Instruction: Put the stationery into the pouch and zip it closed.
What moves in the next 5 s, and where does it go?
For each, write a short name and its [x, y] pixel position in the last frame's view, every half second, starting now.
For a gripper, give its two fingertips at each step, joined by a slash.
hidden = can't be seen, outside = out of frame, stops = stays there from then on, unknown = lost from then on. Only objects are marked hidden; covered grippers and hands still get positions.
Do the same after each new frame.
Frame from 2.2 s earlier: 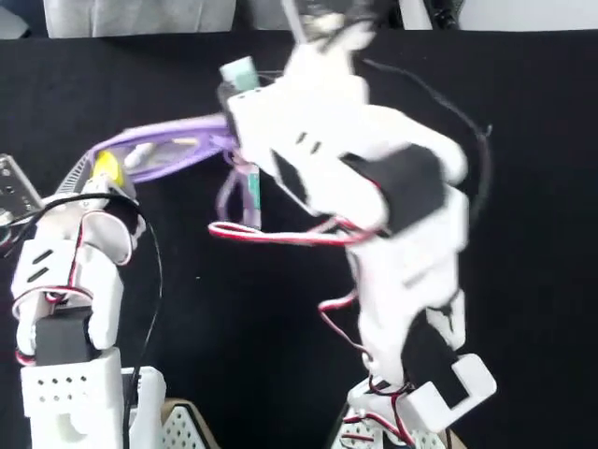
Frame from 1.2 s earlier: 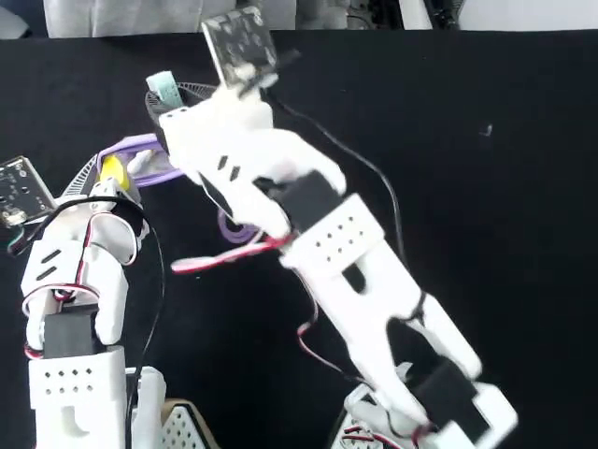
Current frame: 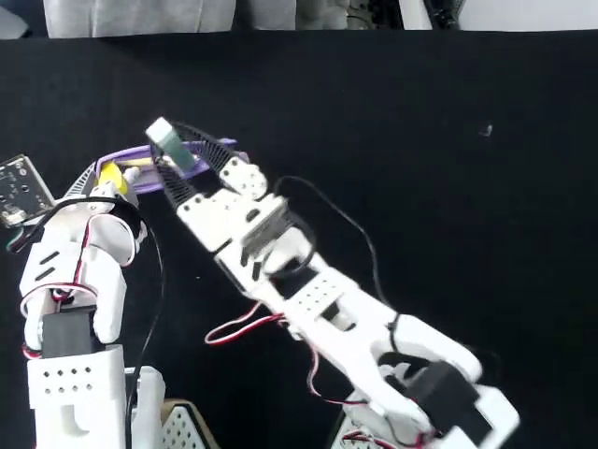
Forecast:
purple mesh zipper pouch: [167, 167] [167, 170] [163, 169] [157, 167] [151, 165] [147, 160] [142, 158] [146, 148] [165, 134] [170, 141] [170, 141]
pale teal eraser: [172, 146] [165, 161] [162, 163] [156, 165] [149, 167] [146, 156] [143, 161] [155, 149] [169, 133] [174, 130] [173, 138]
pale yellow pen: [151, 162] [157, 164] [155, 163] [148, 160] [142, 158] [133, 159] [131, 157] [137, 150] [164, 135] [168, 139] [168, 140]
white pen: [130, 175] [130, 176] [127, 175] [123, 175] [119, 174] [113, 176] hidden hidden [145, 153] [151, 157] [151, 159]
left gripper: [97, 162]/[109, 163] [98, 162]/[110, 163] [95, 163]/[107, 164] [88, 163]/[100, 164] [81, 164]/[93, 164] [79, 165]/[91, 165] [76, 166]/[89, 166] [81, 164]/[94, 162] [97, 154]/[108, 151] stops
right gripper: [151, 140]/[172, 123] [143, 161]/[171, 129] [143, 167]/[175, 131] [141, 173]/[164, 142] [139, 179]/[153, 153] [138, 169]/[151, 144] [139, 176]/[151, 149] [144, 161]/[162, 135] [155, 146]/[176, 118] [160, 141]/[181, 114] [160, 147]/[183, 126]

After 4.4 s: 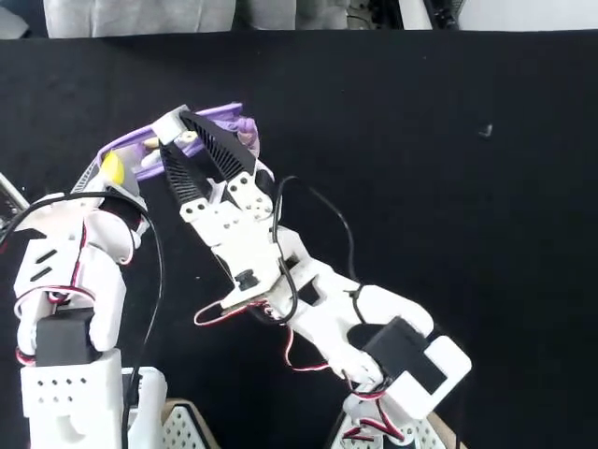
purple mesh zipper pouch: [170, 141] [170, 141] [173, 141] [164, 142] [111, 142] [61, 140] [62, 140] [67, 142] [68, 142] [84, 144] [152, 152]
pale teal eraser: [174, 128] [173, 136] [177, 144] [158, 153] [88, 162] [41, 164] [43, 164] [49, 166] [50, 166] [65, 166] [129, 170]
green and white glue stick: hidden hidden [251, 197] hidden hidden [251, 197] [251, 197] [246, 199] [243, 200] [250, 186] [287, 116]
pale yellow pen: [168, 139] [168, 140] [171, 141] [162, 141] [110, 139] [60, 138] [61, 138] [66, 140] [67, 140] [83, 142] [151, 152]
left gripper: [99, 153]/[111, 151] [99, 153]/[112, 151] [103, 153]/[115, 151] [95, 154]/[108, 152] [45, 159]/[57, 158] [0, 167]/[9, 164] [0, 167]/[10, 165] [4, 169]/[16, 166] [5, 168]/[17, 165] [21, 167]/[34, 164] [85, 160]/[98, 159]
right gripper: [160, 140]/[180, 112] [160, 146]/[183, 123] [161, 146]/[186, 126] [168, 138]/[194, 117] [188, 112]/[214, 93] [217, 99]/[242, 84] [237, 145]/[266, 139] [235, 171]/[263, 166] [230, 183]/[253, 178] [237, 168]/[258, 164] [274, 97]/[298, 92]

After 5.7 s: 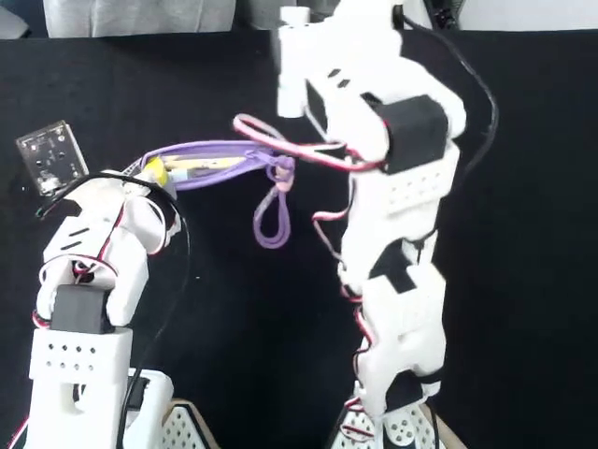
green and white glue stick: [292, 62] [247, 67] [293, 74] [288, 80] [282, 87] [255, 90] [208, 138] [206, 144] [203, 168] [202, 173] [202, 173]
right gripper: [278, 39]/[307, 31] [224, 32]/[259, 15] [275, 33]/[320, 11] [269, 37]/[313, 18] [264, 42]/[307, 26] [241, 58]/[283, 43] [187, 124]/[221, 100] [182, 131]/[207, 109] [212, 129]/[253, 95] [256, 160]/[291, 121] [269, 182]/[299, 156]

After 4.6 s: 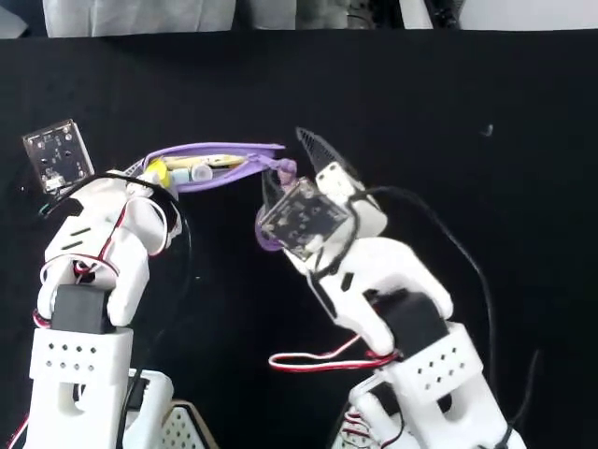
purple mesh zipper pouch: [212, 166] [212, 166] [212, 166] [212, 166] [212, 166] [212, 166] [212, 166] [212, 166] [212, 166] [216, 164] [230, 172]
left gripper: [147, 157]/[160, 159] [147, 157]/[160, 159] [147, 157]/[160, 159] [147, 157]/[160, 159] [147, 157]/[160, 159] [147, 157]/[160, 159] [147, 157]/[160, 159] [147, 157]/[160, 159] [147, 157]/[160, 159] [151, 153]/[170, 151] [144, 136]/[171, 129]
right gripper: [265, 168]/[298, 128] [269, 185]/[299, 164] [271, 190]/[304, 170] [271, 187]/[311, 157] [271, 189]/[313, 159] [272, 192]/[313, 164] [272, 192]/[311, 167] [270, 182]/[300, 162] [270, 182]/[292, 166] [275, 170]/[296, 154] [283, 163]/[304, 147]

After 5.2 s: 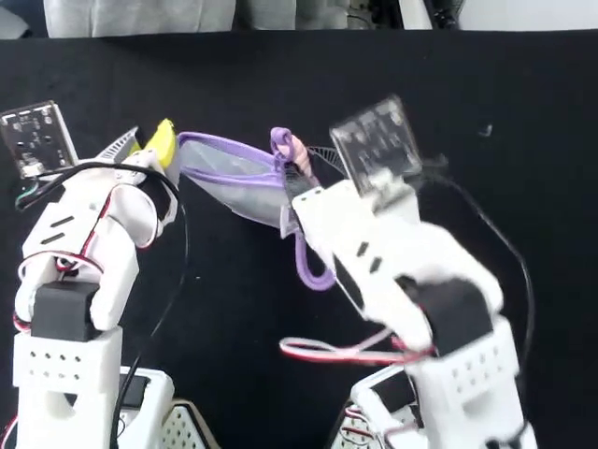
purple mesh zipper pouch: [238, 178] [256, 155] [308, 142] [349, 151] [355, 167] [321, 178] [309, 175] [310, 172] [310, 169] [309, 166] [306, 162]
pale teal eraser: hidden [245, 182] [266, 168] [305, 155] [326, 151] [318, 155] hidden hidden hidden hidden hidden
green and white glue stick: hidden [247, 173] [291, 157] [337, 170] [340, 173] [321, 180] hidden hidden hidden hidden hidden
pale yellow pen: hidden [272, 181] [313, 172] [340, 181] [332, 188] [311, 192] hidden hidden hidden hidden hidden
white pen: hidden [223, 172] [257, 151] [308, 138] [337, 139] [329, 146] hidden hidden hidden hidden hidden
orange and black marker: hidden [285, 189] [320, 181] [342, 192] [328, 197] [302, 199] hidden hidden hidden hidden hidden
left gripper: [137, 127]/[167, 119] [112, 134]/[137, 125] [153, 162]/[162, 156] [172, 175]/[181, 169] [175, 179]/[185, 174] [186, 187]/[202, 186] [210, 197]/[235, 203] [234, 196]/[256, 204] [258, 195]/[277, 205] [268, 197]/[283, 205] [266, 196]/[278, 202]
right gripper: [286, 163]/[307, 148] [291, 109]/[310, 95] [376, 84]/[395, 75] [434, 125]/[451, 119] [435, 172]/[449, 166] [378, 216]/[392, 209] [347, 228]/[361, 221] [343, 229]/[358, 221] [340, 229]/[355, 222] [351, 213]/[366, 205] [364, 175]/[377, 164]

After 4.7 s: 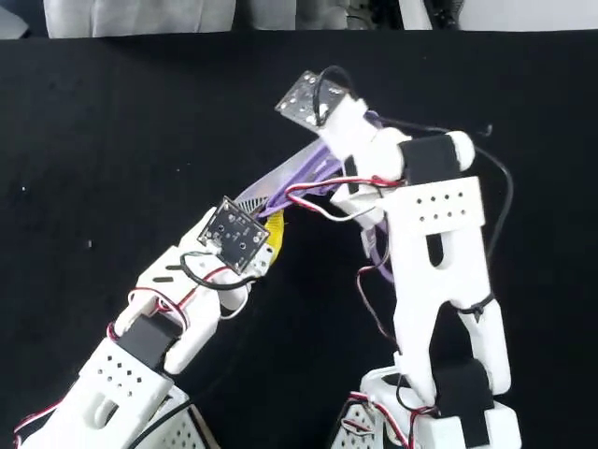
purple mesh zipper pouch: [308, 165] [304, 160] [306, 161] [348, 161] [406, 156] [388, 153] [332, 150] [219, 154] [216, 162] stops
pale teal eraser: hidden hidden hidden hidden [364, 143] [354, 145] [321, 147] [251, 137] stops
green and white glue stick: hidden hidden hidden hidden [383, 159] [369, 159] [327, 152] [235, 152] [227, 153] stops
pale yellow pen: hidden hidden hidden hidden [377, 185] [368, 179] [330, 168] [249, 156] stops
white pen: hidden hidden hidden hidden [380, 132] [366, 129] [323, 126] [239, 125] [241, 132] stops
orange and black marker: hidden hidden hidden hidden [371, 193] [362, 186] [327, 178] [253, 163] [249, 166] stops
left gripper: [268, 198]/[281, 205] [264, 194]/[276, 200] [266, 194]/[278, 201] [261, 198]/[271, 205] [252, 203]/[259, 207] [249, 198]/[256, 203] [241, 192]/[246, 196] [228, 187]/[233, 191] [213, 182]/[219, 184] [159, 175]/[165, 175] [104, 211]/[112, 211]
right gripper: [360, 202]/[374, 194] [367, 157]/[379, 145] [407, 124]/[419, 112] [468, 94]/[481, 81] [508, 77]/[521, 64] [453, 76]/[468, 65] [361, 78]/[380, 67] [263, 122]/[294, 105] [274, 116]/[306, 97] [340, 79]/[369, 61] [404, 68]/[432, 54]

